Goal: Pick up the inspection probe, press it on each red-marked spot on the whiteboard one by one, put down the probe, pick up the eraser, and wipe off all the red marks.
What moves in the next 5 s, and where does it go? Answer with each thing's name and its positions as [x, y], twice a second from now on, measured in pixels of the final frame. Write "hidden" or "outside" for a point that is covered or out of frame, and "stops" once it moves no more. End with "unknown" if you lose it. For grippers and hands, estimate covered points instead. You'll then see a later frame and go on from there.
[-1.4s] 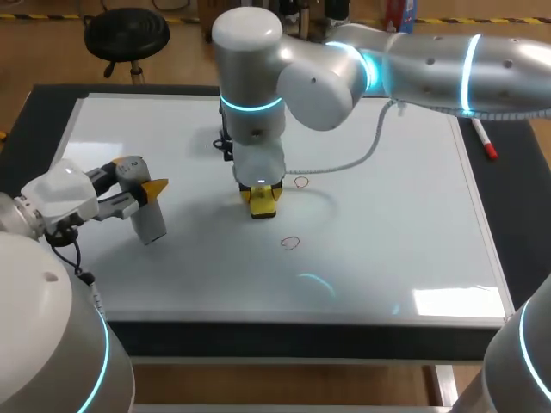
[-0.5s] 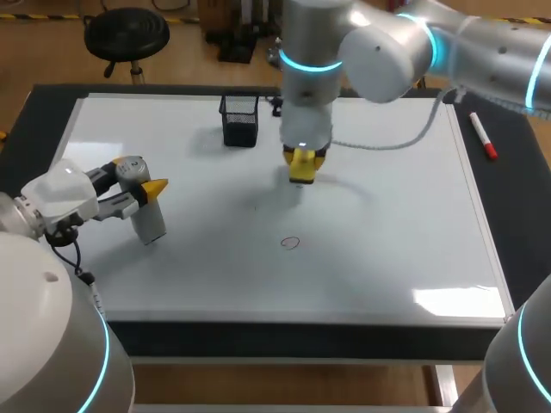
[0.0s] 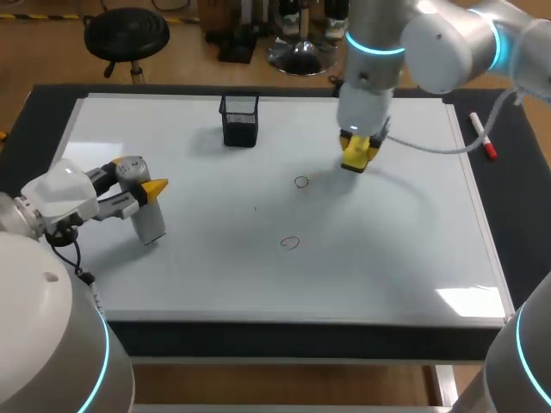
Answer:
grey inspection probe: [141, 200] [141, 200] [141, 200] [141, 200] [143, 196] [163, 157] [200, 127] [241, 129] [276, 133] [293, 141] [298, 142]
yellow whiteboard eraser: [359, 151] [373, 147] [388, 144] [402, 141] stops
robot's left gripper: [145, 170] [145, 170] [145, 170] [145, 170] [147, 167] [169, 131] [208, 101] [255, 99] [289, 108] [306, 116] [314, 117]
robot's right gripper: [357, 152] [390, 147] [404, 145] stops

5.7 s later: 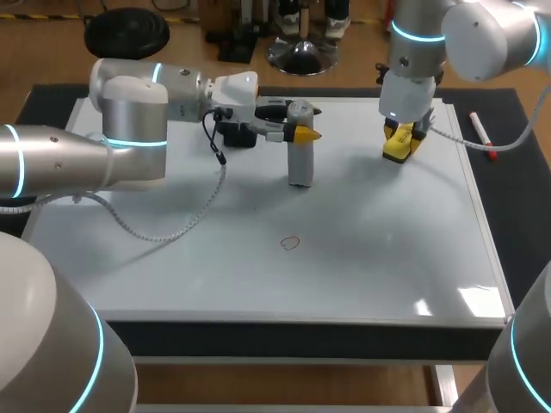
grey inspection probe: [300, 143] [298, 143] [299, 139] [298, 118] [294, 88] [292, 63] [296, 53] stops
yellow whiteboard eraser: [402, 141] [402, 141] [402, 141] [402, 141] [402, 141] [402, 141] [402, 141] [402, 141] [393, 144] [370, 151] [336, 161]
robot's left gripper: [314, 120] [312, 119] [314, 117] [312, 97] [308, 64] [307, 39] [310, 29] stops
robot's right gripper: [403, 143] [403, 143] [403, 143] [403, 143] [403, 143] [403, 143] [403, 143] [403, 143] [403, 143] [381, 147] [337, 161]

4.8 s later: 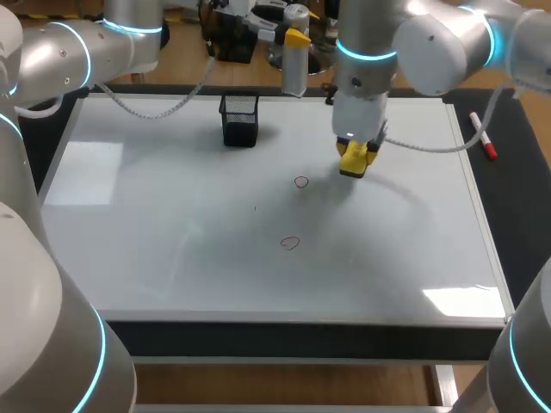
yellow whiteboard eraser: [356, 156] [312, 169] [290, 179] [294, 182] [304, 183] [323, 182] [339, 173] [357, 164] [385, 161] [403, 161] [405, 162]
robot's right gripper: [358, 156] [307, 170] [289, 179] [292, 186] [304, 185] [322, 185] [332, 171] [358, 164] [386, 161] [404, 161] [406, 162]

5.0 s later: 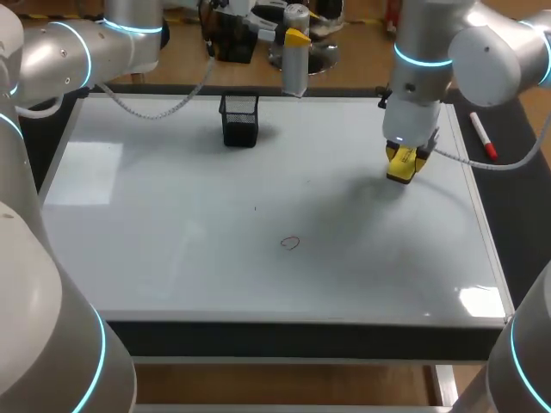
grey inspection probe: [295, 51] [295, 51] [298, 53] [301, 62] [296, 91] [289, 125] [285, 146] [286, 165] [287, 184] [288, 203] [288, 205]
robot's left gripper: [310, 27] [310, 27] [312, 29] [316, 37] [312, 70] [303, 108] [301, 128] [297, 149] [297, 170] [300, 186] [300, 189]

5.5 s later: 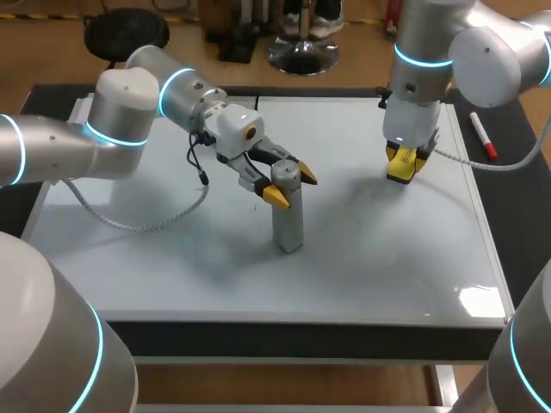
grey inspection probe: [288, 206] [288, 206] [261, 177] [232, 148] [201, 122] [174, 102] [161, 94] stops
yellow whiteboard eraser: [405, 162] [405, 162] [405, 162] [405, 162] [405, 162] [405, 162] [405, 162] [404, 162] [399, 164] [367, 183] [326, 214]
robot's left gripper: [300, 189] [301, 187] [280, 157] [244, 130] [208, 101] [181, 81] [166, 73] stops
robot's right gripper: [406, 163] [406, 163] [406, 163] [406, 163] [406, 163] [406, 163] [406, 163] [406, 163] [404, 163] [369, 182] [327, 213]

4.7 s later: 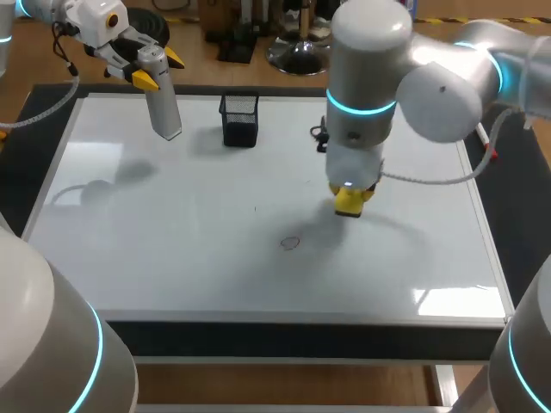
yellow whiteboard eraser: [351, 194] [309, 227] [288, 236] [281, 240] [293, 240] [312, 238] [316, 222] [317, 216] [317, 208] [316, 175] [312, 152]
robot's right gripper: [352, 193] [310, 227] [286, 238] [279, 242] [294, 243] [315, 240] [315, 223] [316, 217] [317, 210] [318, 175] [310, 150]

